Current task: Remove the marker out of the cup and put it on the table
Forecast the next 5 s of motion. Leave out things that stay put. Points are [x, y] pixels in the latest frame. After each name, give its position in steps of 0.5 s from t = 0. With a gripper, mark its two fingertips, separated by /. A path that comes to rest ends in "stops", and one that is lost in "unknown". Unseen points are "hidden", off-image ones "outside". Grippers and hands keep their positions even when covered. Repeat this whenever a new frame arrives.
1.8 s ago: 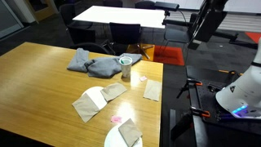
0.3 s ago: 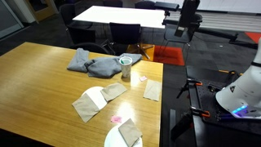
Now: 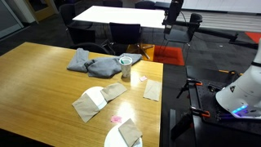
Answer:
gripper: [169, 22]/[166, 33] [156, 27]/[151, 36] [151, 34]/[145, 42] [150, 34]/[145, 42] [144, 31]/[138, 40] [140, 38]/[136, 46] [140, 43]/[136, 51] [137, 48]/[134, 54] [135, 51]/[133, 55] [133, 53]/[131, 56] [130, 55]/[129, 59]

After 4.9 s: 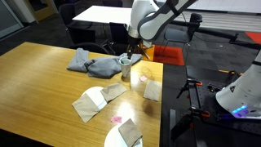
green-capped marker: [124, 67] [124, 67] [124, 67] [124, 67] [124, 67] [124, 66] [123, 62] [121, 49] [116, 43] [118, 49] [123, 59]
gripper: [130, 55]/[129, 58] [128, 58]/[127, 61] [126, 59]/[124, 62] [124, 61]/[123, 63] [123, 61]/[122, 64] [122, 61]/[121, 62] [122, 56]/[121, 57] [120, 43]/[120, 44] [115, 33]/[115, 34] [114, 42]/[114, 43] [121, 52]/[121, 53]

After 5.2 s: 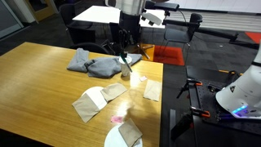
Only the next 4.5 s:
green-capped marker: [126, 63] [130, 72] [131, 75] [141, 80] [144, 79] [138, 81] [134, 84] [134, 88] [132, 92] [131, 94]
gripper: [123, 55]/[123, 57] [126, 66]/[127, 68] [126, 69]/[127, 70] [135, 75]/[136, 76] [138, 76]/[140, 77] [135, 78]/[137, 79] [130, 83]/[131, 84] [131, 86]/[132, 88] [132, 88]/[134, 91] [126, 82]/[133, 91]

